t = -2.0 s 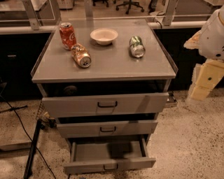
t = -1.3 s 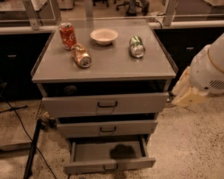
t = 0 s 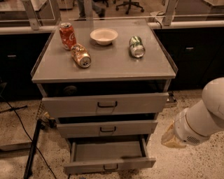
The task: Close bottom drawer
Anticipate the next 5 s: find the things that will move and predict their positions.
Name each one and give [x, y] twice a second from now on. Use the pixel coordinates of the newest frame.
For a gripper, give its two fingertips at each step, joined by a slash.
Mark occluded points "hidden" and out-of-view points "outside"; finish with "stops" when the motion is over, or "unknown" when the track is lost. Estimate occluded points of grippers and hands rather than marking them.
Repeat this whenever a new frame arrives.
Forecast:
robot gripper with yellow fingers: [162, 139]/[162, 143] [160, 151]/[159, 155] [157, 162]/[157, 165] [155, 163]/[155, 166] [153, 163]/[153, 166] [152, 163]/[151, 166] [149, 163]/[149, 166] [148, 162]/[147, 164] [147, 163]/[147, 165] [143, 169]/[143, 171] [140, 171]/[140, 174]

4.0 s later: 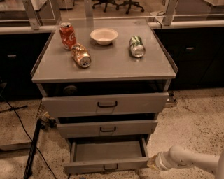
grey drawer with black handle: [110, 155] [110, 155] [110, 155] [110, 155] [110, 155] [110, 155] [110, 155] [109, 154] [109, 150] [109, 148] [109, 145]
robot gripper with yellow fingers: [147, 163]/[147, 165] [143, 169]/[143, 171] [140, 171]/[140, 174] [138, 171]/[138, 173] [137, 169]/[136, 171] [134, 169]/[134, 171] [132, 167]/[131, 169] [130, 164]/[129, 166] [127, 160]/[127, 162] [126, 158]/[125, 160] [124, 155]/[124, 157]

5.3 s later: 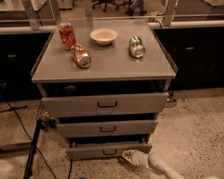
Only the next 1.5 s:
robot gripper with yellow fingers: [123, 153]/[122, 155] [122, 151]/[121, 153] [121, 149]/[120, 150] [120, 148]/[120, 149]

